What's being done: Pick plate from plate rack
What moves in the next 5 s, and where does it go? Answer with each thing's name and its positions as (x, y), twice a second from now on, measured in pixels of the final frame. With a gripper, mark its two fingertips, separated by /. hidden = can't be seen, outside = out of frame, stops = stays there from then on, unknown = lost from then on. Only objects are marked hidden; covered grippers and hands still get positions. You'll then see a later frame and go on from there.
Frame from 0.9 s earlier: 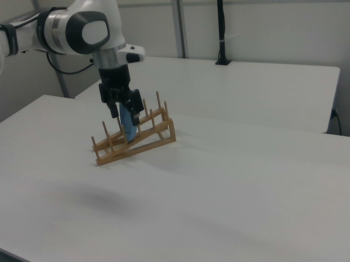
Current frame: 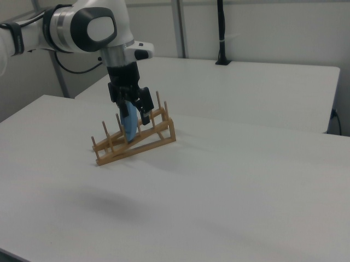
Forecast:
gripper: (147, 124)/(127, 117) (147, 124)/(127, 117) (147, 124)/(127, 117) (147, 124)/(127, 117) (146, 123)/(126, 117) (140, 103)/(119, 99) (130, 68)/(112, 75) (131, 79)/(117, 90) (138, 84)/(129, 94) (137, 87)/(129, 96) (136, 87)/(132, 92)

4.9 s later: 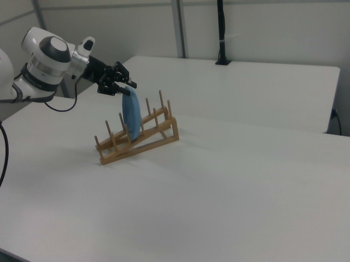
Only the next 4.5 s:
blue plate: (131, 113) (130, 106) (129, 98) (129, 92) (137, 106) (144, 121) (153, 140) (163, 167) (169, 183) (169, 183)
gripper: (136, 86)/(130, 93) (136, 91)/(133, 94) (136, 93)/(134, 95) (132, 73)/(131, 74) (138, 64)/(136, 65) (151, 93)/(149, 92) (189, 163)/(187, 162) (195, 193)/(189, 189) (203, 180)/(180, 168) (154, 126)/(133, 120)

